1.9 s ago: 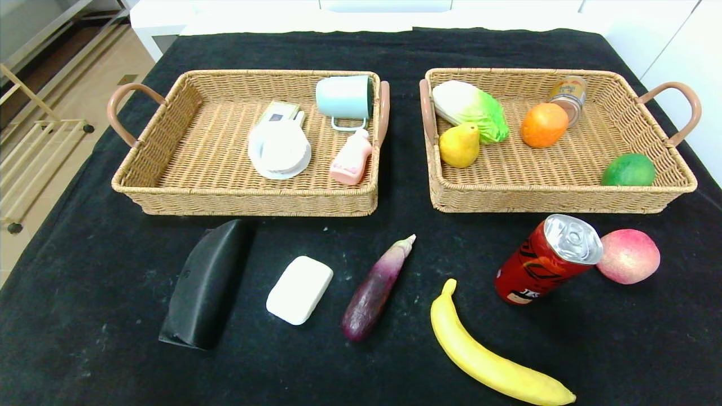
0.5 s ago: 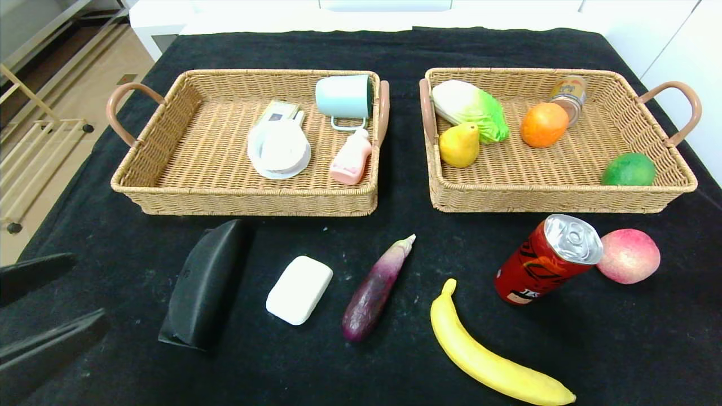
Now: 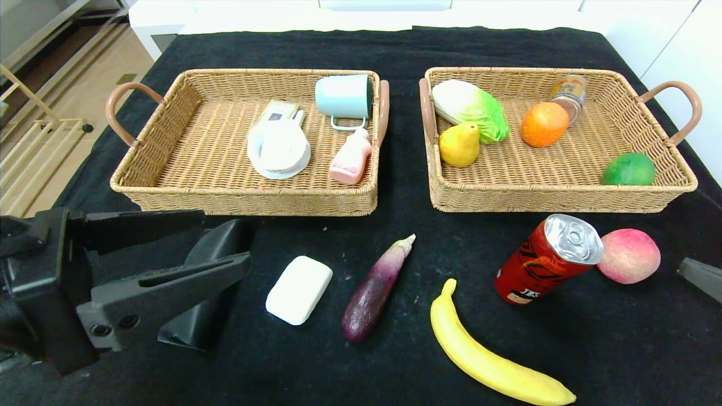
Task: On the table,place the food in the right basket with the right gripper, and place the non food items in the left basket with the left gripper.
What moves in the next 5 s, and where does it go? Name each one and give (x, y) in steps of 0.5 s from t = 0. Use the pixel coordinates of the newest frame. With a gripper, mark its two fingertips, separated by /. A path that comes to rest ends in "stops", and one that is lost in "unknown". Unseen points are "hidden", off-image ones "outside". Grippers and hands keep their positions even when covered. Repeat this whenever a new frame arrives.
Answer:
left gripper: (250, 261)/(205, 217) (250, 268)/(204, 221) (250, 274)/(202, 225) (246, 272)/(198, 223) (242, 270)/(193, 220) stops
right gripper: (679, 266)/(721, 242) (677, 266)/(721, 242) (673, 264)/(718, 241) (653, 255)/(689, 237) (633, 247)/(660, 232) (615, 241)/(634, 229) (603, 246)/(620, 230) (591, 247)/(608, 229) (585, 245)/(604, 228) (589, 252)/(604, 234) (591, 258)/(604, 238)

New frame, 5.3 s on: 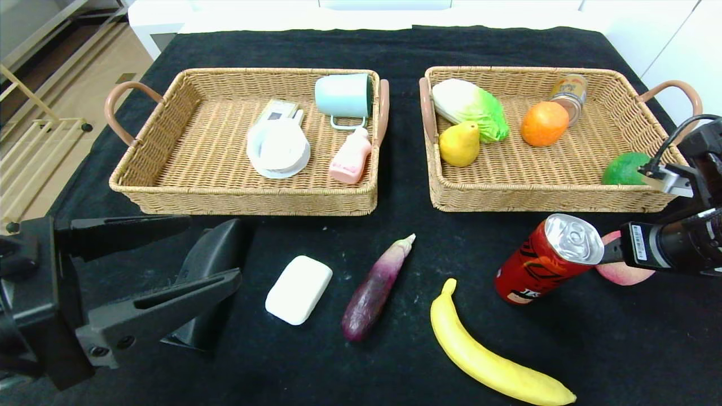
pink peach: (624, 257) (632, 238) (623, 200) (609, 156) (599, 132) (592, 138) (586, 144) stops
left gripper: (240, 275)/(192, 221) (240, 277)/(191, 221) (238, 277)/(188, 220) (234, 277)/(185, 219) (232, 276)/(182, 217) (229, 276)/(181, 216) stops
right gripper: (591, 258)/(604, 239) (598, 239)/(610, 225) (589, 201)/(601, 189) (577, 158)/(589, 147) (569, 133)/(580, 123) (567, 135)/(577, 127) (566, 137)/(575, 130) (567, 139)/(578, 125) (604, 186)/(625, 170) (644, 290)/(697, 266) (627, 314)/(683, 283)

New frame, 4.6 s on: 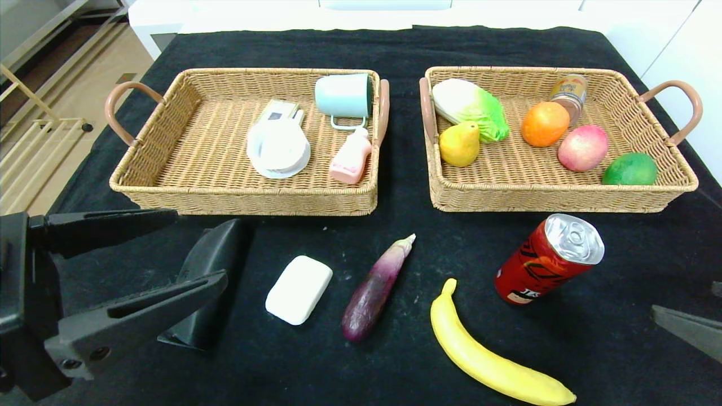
red soda can: (547, 261) (547, 261) (547, 261) (547, 261) (547, 261) (547, 261) (547, 261) (547, 262) (548, 262) (555, 252) (583, 205)
right gripper: (652, 312)/(712, 286) (620, 315)/(676, 282) (588, 317)/(639, 278) (557, 314)/(605, 270) (529, 288)/(578, 251) (512, 276)/(563, 243) (509, 269)/(555, 241) (515, 267)/(552, 245) (516, 267)/(552, 245) (521, 257)/(558, 236) (546, 209)/(584, 191)

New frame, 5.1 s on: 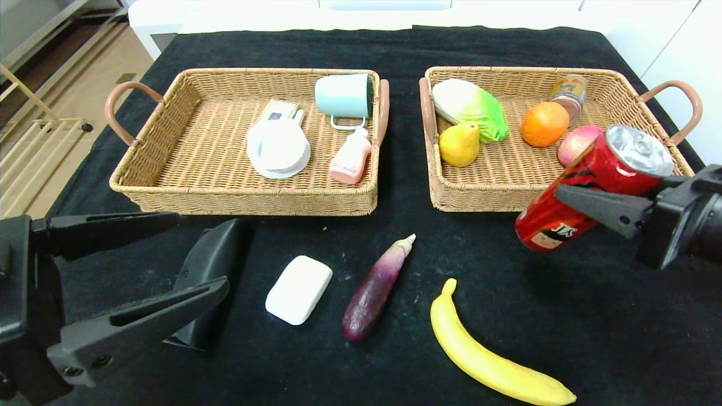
red soda can: (593, 188) (621, 113) (589, 101) (567, 111) (554, 121) (550, 123) (543, 126) stops
right gripper: (555, 192)/(593, 175) (586, 110)/(621, 100) (558, 97)/(589, 88) (540, 108)/(568, 98) (530, 118)/(558, 107) (526, 119)/(557, 106) (525, 123)/(565, 103) (537, 146)/(578, 123) (549, 204)/(597, 175) (546, 273)/(599, 234) (531, 326)/(578, 281)

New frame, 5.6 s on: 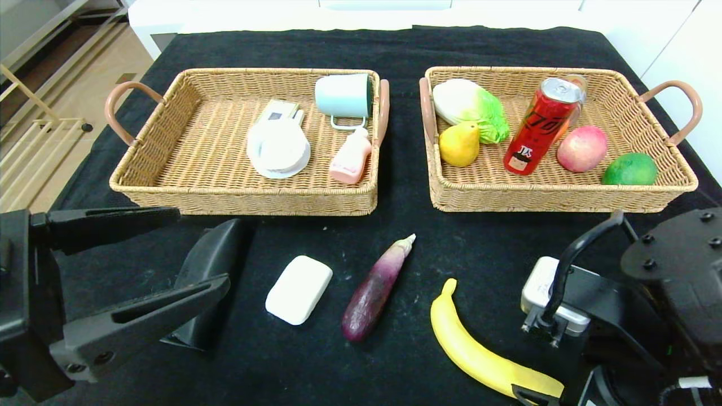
yellow banana: (487, 359) (487, 359) (487, 359) (487, 359) (488, 358) (489, 354) (489, 352) (489, 353) (489, 331) (516, 269) (557, 233)
right gripper: (512, 389)/(553, 338) (497, 396)/(532, 342) (482, 395)/(518, 342) (473, 396)/(509, 342) (470, 393)/(503, 346) (476, 383)/(499, 353) (478, 378)/(499, 352) (476, 380)/(498, 353) (471, 357)/(497, 331) (493, 291)/(523, 269) (531, 247)/(563, 230)

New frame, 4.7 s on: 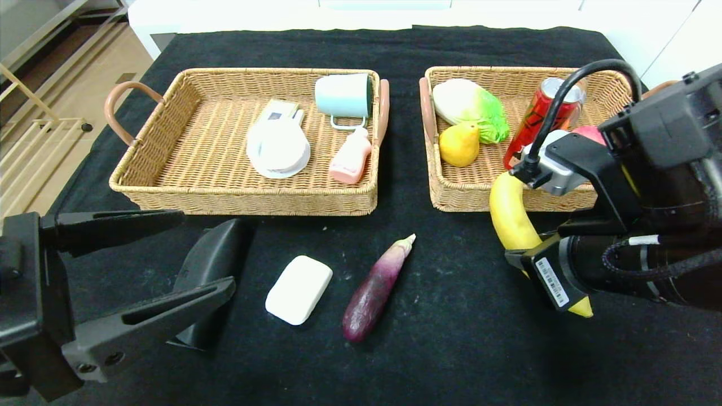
yellow banana: (530, 238) (579, 220) (612, 169) (612, 125) (611, 106) (588, 125) (569, 141) stops
left gripper: (235, 284)/(185, 215) (238, 287)/(188, 219) (241, 289)/(192, 221) (242, 289)/(193, 221) (244, 290)/(194, 222) (244, 290)/(194, 222) (244, 290)/(194, 222) (246, 290)/(196, 223) (248, 290)/(198, 223) (247, 289)/(197, 222) (238, 283)/(187, 215)
right gripper: (505, 257)/(537, 238) (551, 230)/(582, 215) (582, 173)/(613, 163) (581, 129)/(612, 119) (579, 105)/(610, 97) (570, 111)/(599, 102) (559, 121)/(585, 111) (530, 157)/(555, 147) (501, 192)/(526, 182) (461, 226)/(487, 216) (393, 248)/(423, 239)

